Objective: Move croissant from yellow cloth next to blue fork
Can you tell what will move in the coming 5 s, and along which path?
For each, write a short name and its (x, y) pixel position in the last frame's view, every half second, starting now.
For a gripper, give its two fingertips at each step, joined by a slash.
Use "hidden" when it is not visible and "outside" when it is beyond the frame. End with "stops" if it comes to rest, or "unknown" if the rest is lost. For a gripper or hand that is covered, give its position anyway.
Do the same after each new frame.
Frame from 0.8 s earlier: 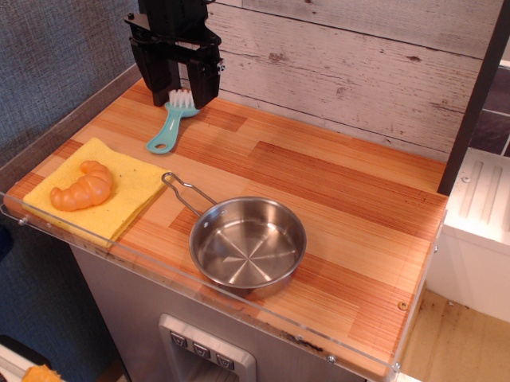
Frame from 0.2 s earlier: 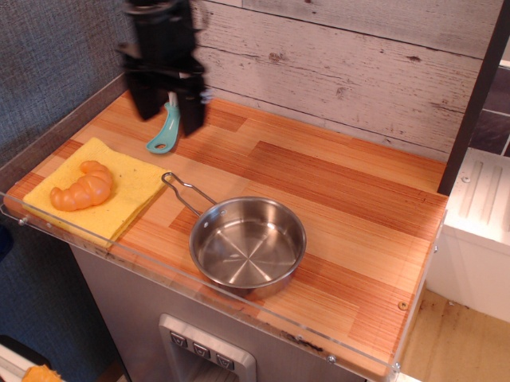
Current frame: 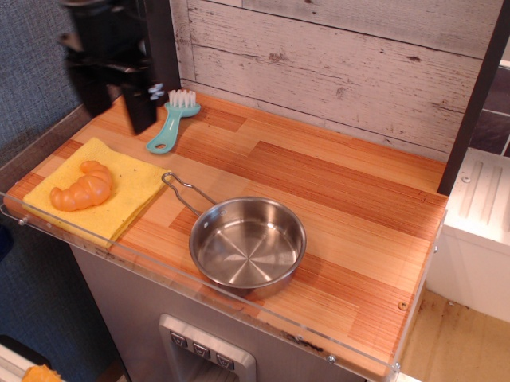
orange toy croissant: (84, 188) (84, 188) (84, 188) (84, 188) (87, 166) (129, 129) (171, 130) (206, 142) (214, 145) stops
black robot gripper: (98, 113)/(143, 130) (67, 146)/(112, 165) (65, 172)/(108, 192) (71, 184)/(106, 200) (76, 163)/(109, 177) (119, 124)/(153, 137) (161, 125)/(193, 138) (196, 138)/(227, 151) (190, 122)/(230, 137) (169, 109)/(214, 124) (154, 105)/(200, 119)

